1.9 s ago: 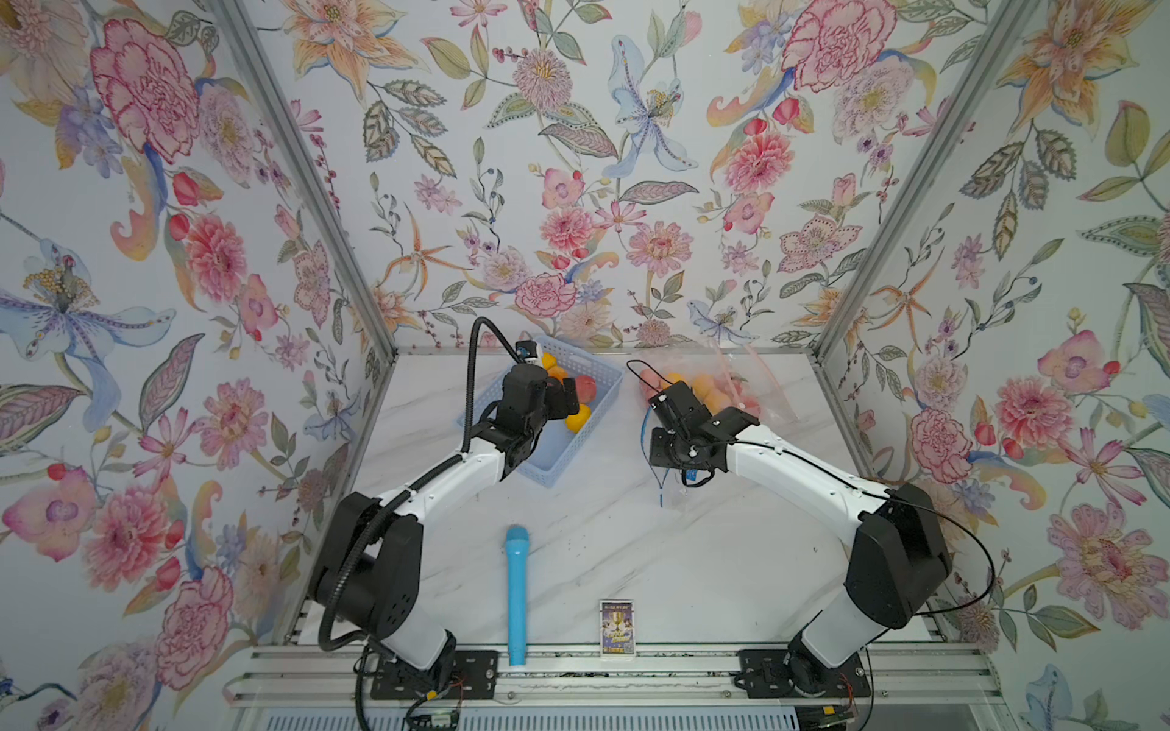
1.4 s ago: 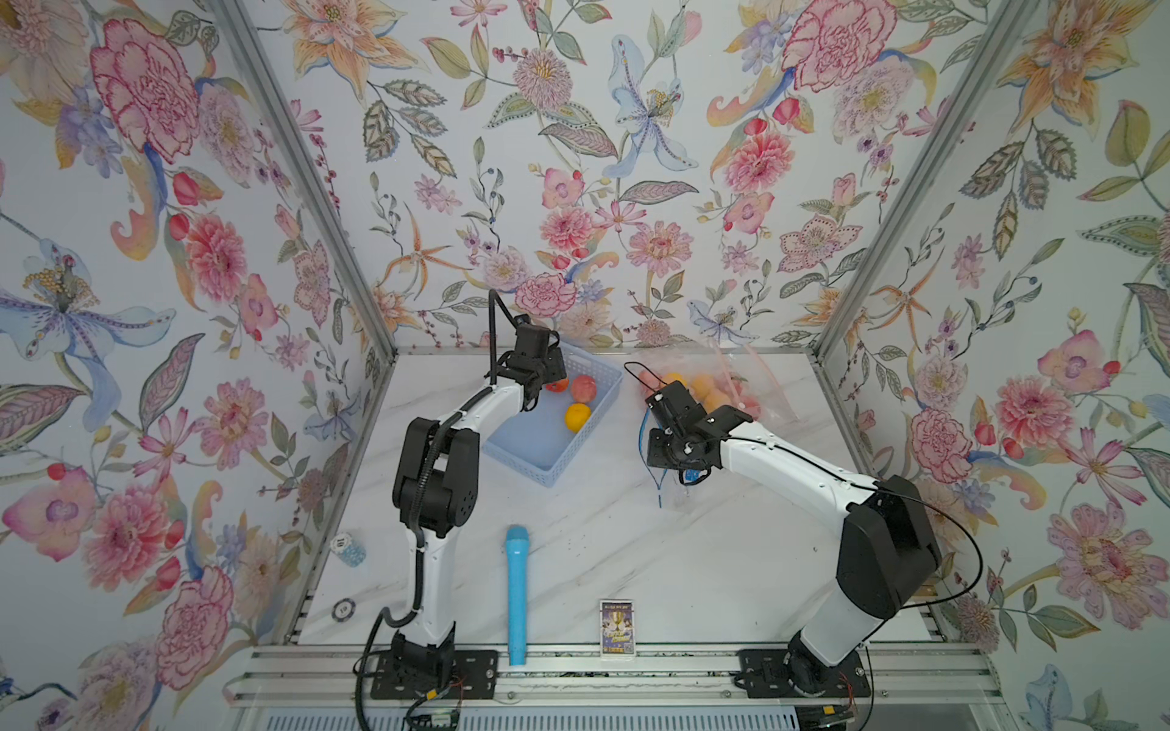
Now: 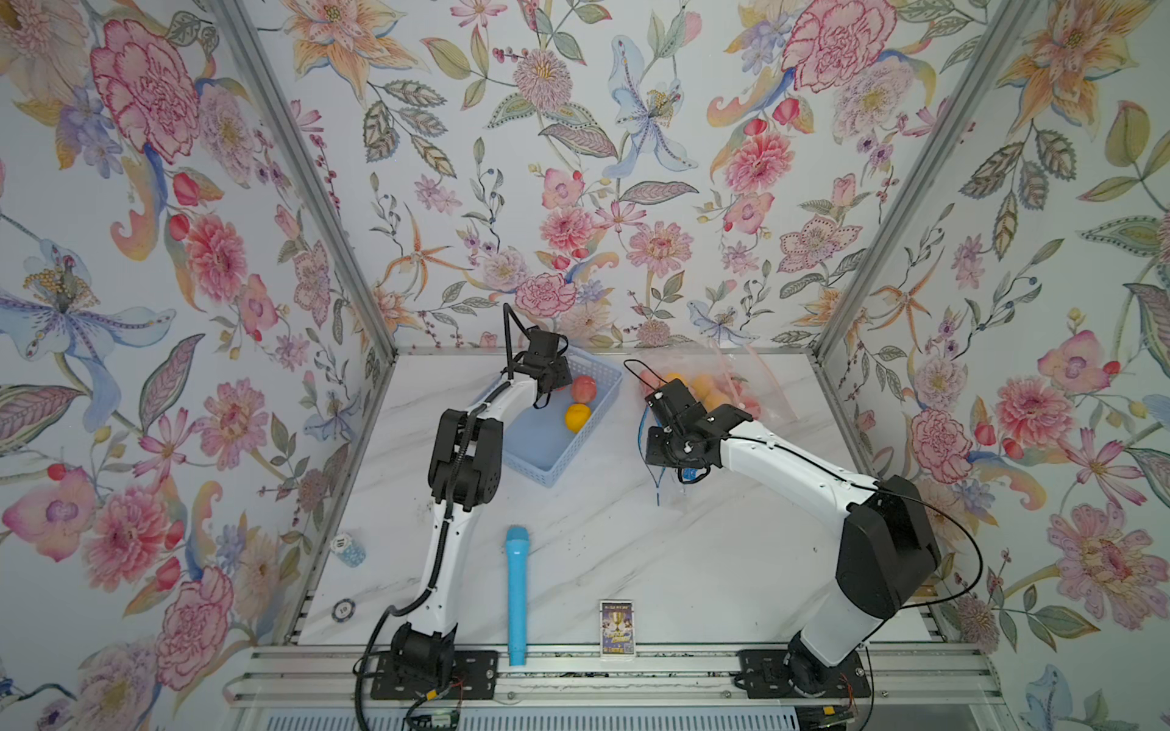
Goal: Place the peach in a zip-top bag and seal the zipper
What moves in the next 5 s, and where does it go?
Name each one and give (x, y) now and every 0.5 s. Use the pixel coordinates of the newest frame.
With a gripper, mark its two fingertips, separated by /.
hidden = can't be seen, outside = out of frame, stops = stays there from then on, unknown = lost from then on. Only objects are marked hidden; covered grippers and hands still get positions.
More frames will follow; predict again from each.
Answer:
orange-red peach: hidden (552, 384) (581, 391) (616, 405) (622, 419) (618, 430) (625, 444) (631, 449) stops
clear zip-top bag with blue zipper: (673, 461) (665, 455) (654, 449) (649, 446) stops
robot's left gripper: (543, 376)/(564, 370) (540, 387)/(559, 382) (558, 389)/(576, 385) (608, 400)/(625, 401) (608, 422)/(626, 423) (599, 423)/(619, 425) (589, 425)/(628, 431) (562, 393)/(602, 395) (529, 372)/(563, 363) (526, 363)/(552, 350) (525, 369)/(549, 353)
robot's right gripper: (661, 453)/(661, 453) (656, 447)/(657, 447) (641, 438)/(641, 438) (636, 439)/(637, 439) (634, 440)/(634, 440) (622, 438)/(622, 438) (631, 436)/(632, 437) stops

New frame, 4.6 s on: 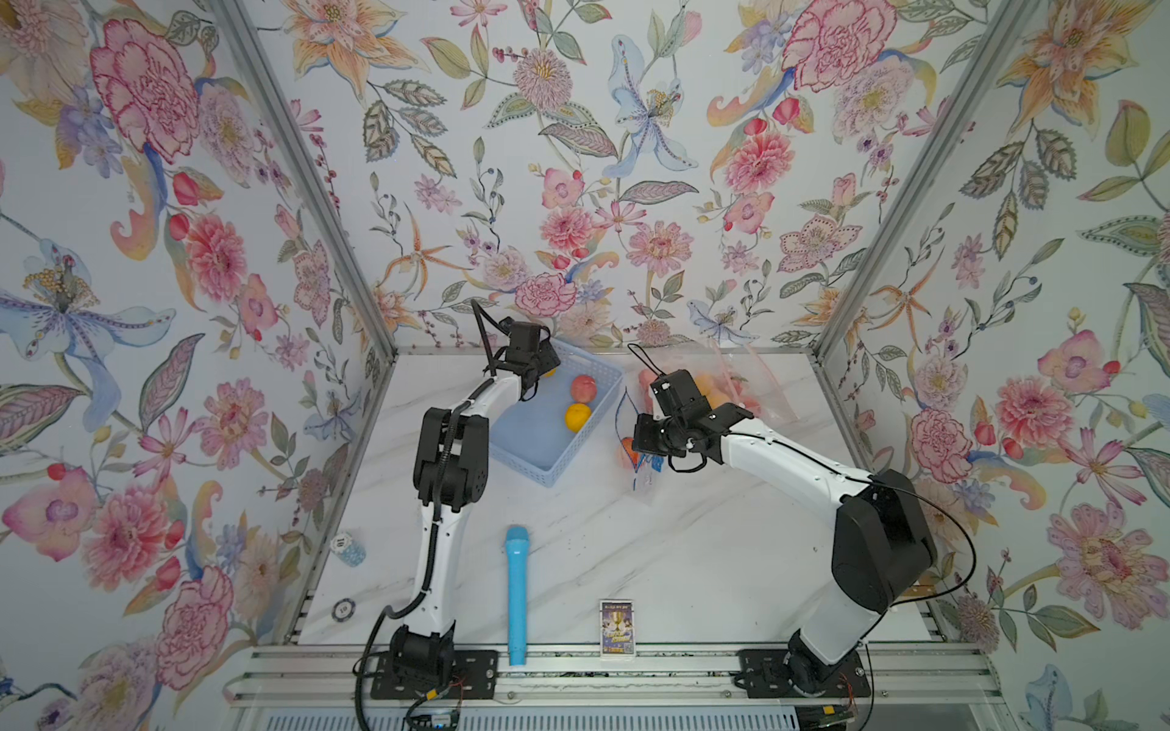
orange-red peach: (633, 450) (633, 450) (633, 451) (633, 451) (631, 450) (627, 449) (622, 448) (619, 453) (617, 462) (621, 467) (628, 473)
yellow peach: (543, 364) hidden hidden hidden (563, 367) (582, 389) (606, 415) (608, 433) (610, 442) (620, 436) (628, 442)
robot's left gripper: (525, 365)/(550, 351) (526, 368)/(549, 352) (530, 368)/(548, 354) (530, 375)/(545, 364) (538, 367)/(556, 359) (589, 394)/(609, 393) (601, 413)/(621, 414) (586, 433)/(608, 435) (577, 431)/(608, 433) (571, 412)/(609, 413) (554, 403)/(599, 406)
robot's right gripper: (635, 440)/(635, 440) (635, 441)/(635, 441) (633, 445)/(633, 445) (634, 445)/(634, 445) (634, 442)/(634, 442) (625, 445)/(625, 445) (622, 440)/(622, 440) (620, 439)/(620, 439) (609, 437)/(609, 437) (625, 439)/(625, 439) (637, 445)/(637, 445)

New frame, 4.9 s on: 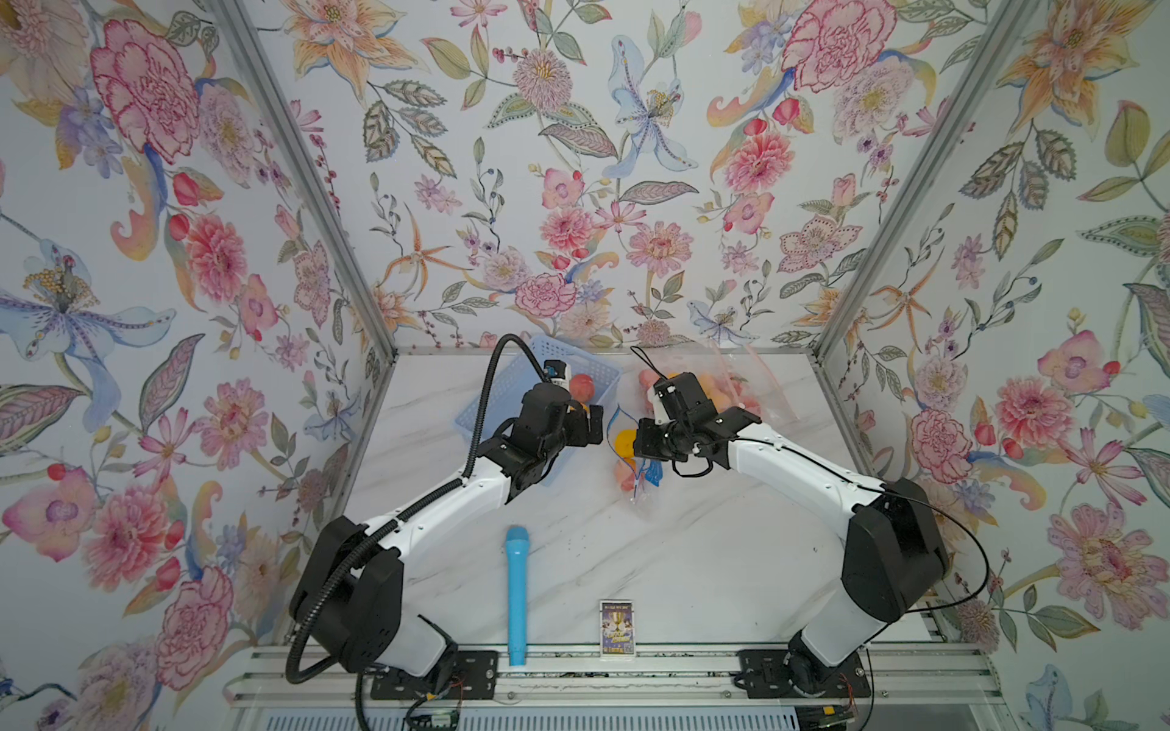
pink peach: (580, 387) hidden (580, 387) (580, 387) hidden (570, 371) (595, 380) (607, 400) (611, 420) (614, 434) (610, 443)
robot's left gripper: (556, 407)/(601, 410) (550, 375)/(587, 374) (565, 376)/(597, 374) (567, 382)/(594, 380) (567, 384)/(588, 382) (557, 369)/(580, 366) (570, 375)/(593, 374) (602, 395)/(625, 396) (592, 414)/(615, 415) (582, 430)/(610, 432) (578, 417)/(611, 419)
robot's right gripper: (634, 445)/(634, 446) (640, 444)/(640, 444) (640, 443)/(641, 444) (641, 443)/(641, 443) (641, 443)/(641, 443) (641, 441)/(641, 441) (632, 436)/(632, 436) (619, 432)/(619, 432) stops

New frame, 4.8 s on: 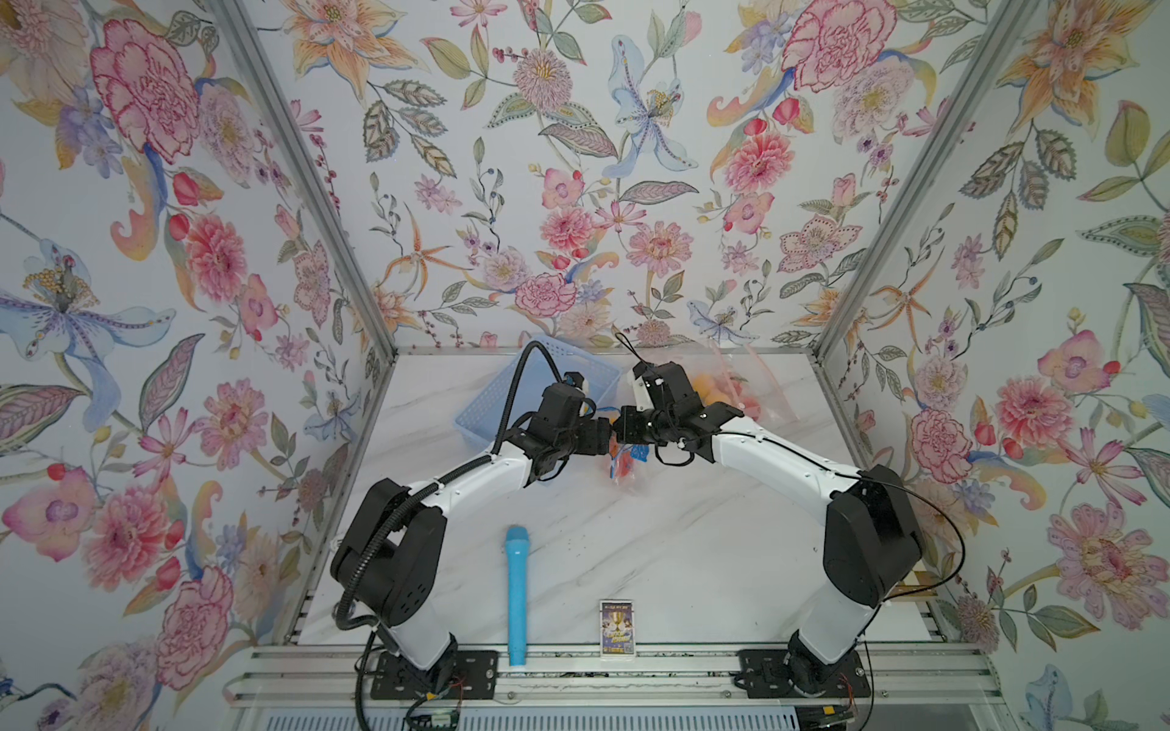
pink peach: (616, 442) (607, 446) (607, 451) (600, 461) (606, 470) stops
robot's left gripper: (578, 428)/(612, 430) (574, 410)/(604, 411) (582, 432)/(593, 432) (598, 420)/(598, 420) (597, 430)/(598, 430) (597, 432)/(603, 432) (598, 430)/(606, 429) (594, 432)/(603, 432) (563, 403)/(588, 402) (555, 401)/(586, 402) (554, 409)/(581, 410)
robot's right gripper: (613, 427)/(613, 427) (613, 432)/(614, 432) (613, 438)/(613, 438) (655, 441)/(657, 441) (637, 439)/(642, 439) (627, 441)/(646, 440) (624, 434)/(669, 437) (636, 437)/(659, 440) (631, 442)/(647, 445) stops

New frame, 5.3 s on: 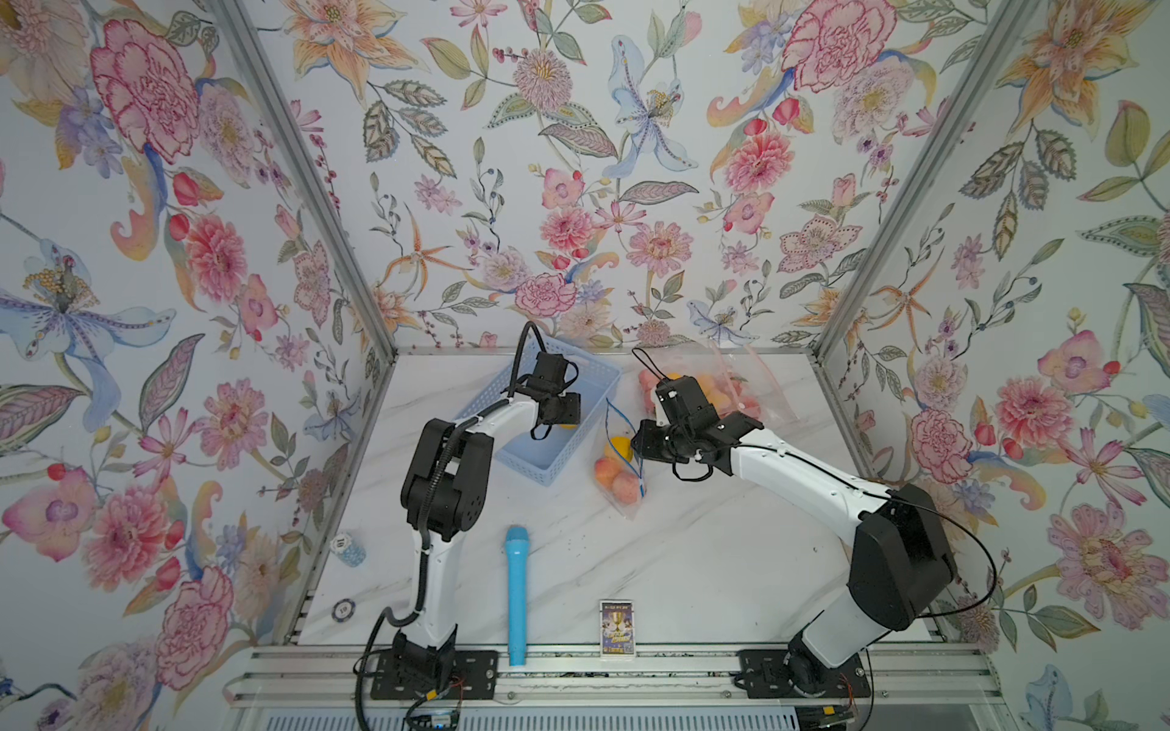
yellow peach: hidden (561, 413) (566, 397) (580, 407) (597, 425) (614, 442) (619, 447) stops
robot's left gripper: (555, 409)/(577, 410) (554, 409)/(573, 409) (550, 396)/(568, 395) (581, 384)/(598, 384) (607, 412)/(623, 413) (601, 427)/(617, 428) (576, 425)/(603, 424) (589, 437)/(612, 436) (616, 431)/(627, 431) (607, 425)/(630, 427) (557, 452)/(595, 463)

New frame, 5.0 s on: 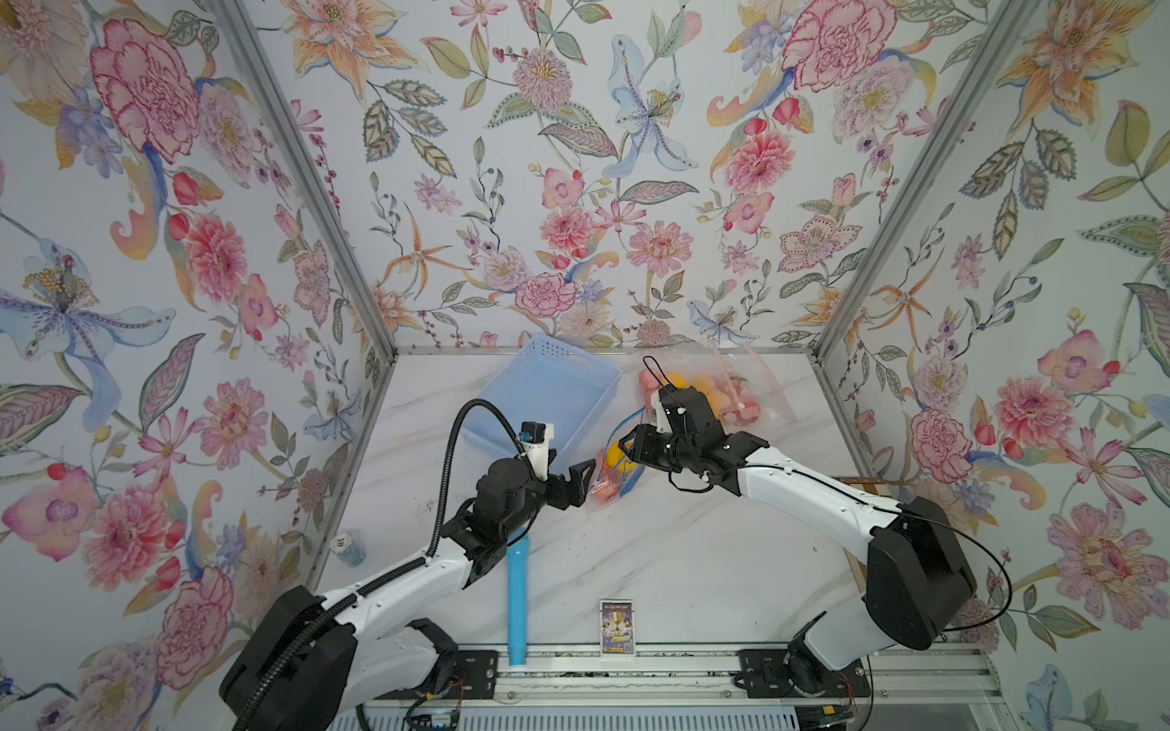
orange-red peach: (605, 490) (605, 490) (605, 490) (605, 490) (609, 492) (626, 506) (630, 508) (622, 499) stops
yellow peach: (625, 464) (627, 463) (629, 462) (629, 462) (634, 468) (658, 494) (672, 514) stops
pink peach: (607, 477) (608, 477) (609, 477) (609, 477) (613, 480) (633, 494) (646, 501) stops
yellow peach: (618, 455) (619, 455) (620, 455) (620, 455) (626, 459) (656, 478) (678, 493) stops
clear zip-top bag with blue zipper: (618, 466) (618, 466) (618, 466) (618, 466) (623, 470) (646, 492) (658, 504) stops
robot's left gripper: (557, 452)/(595, 463) (563, 478)/(591, 503) (585, 485)/(597, 499) (594, 485)/(601, 493) (595, 488)/(597, 490) (620, 476)/(620, 477) (629, 482)/(629, 483) (611, 470)/(611, 473) stops
robot's right gripper: (619, 445)/(634, 449) (643, 416)/(681, 426) (702, 410)/(738, 426) (709, 411)/(743, 430) (696, 412)/(732, 427) (658, 419)/(700, 415) (659, 430)/(697, 422) (623, 456)/(642, 440) (605, 472)/(612, 462) stops

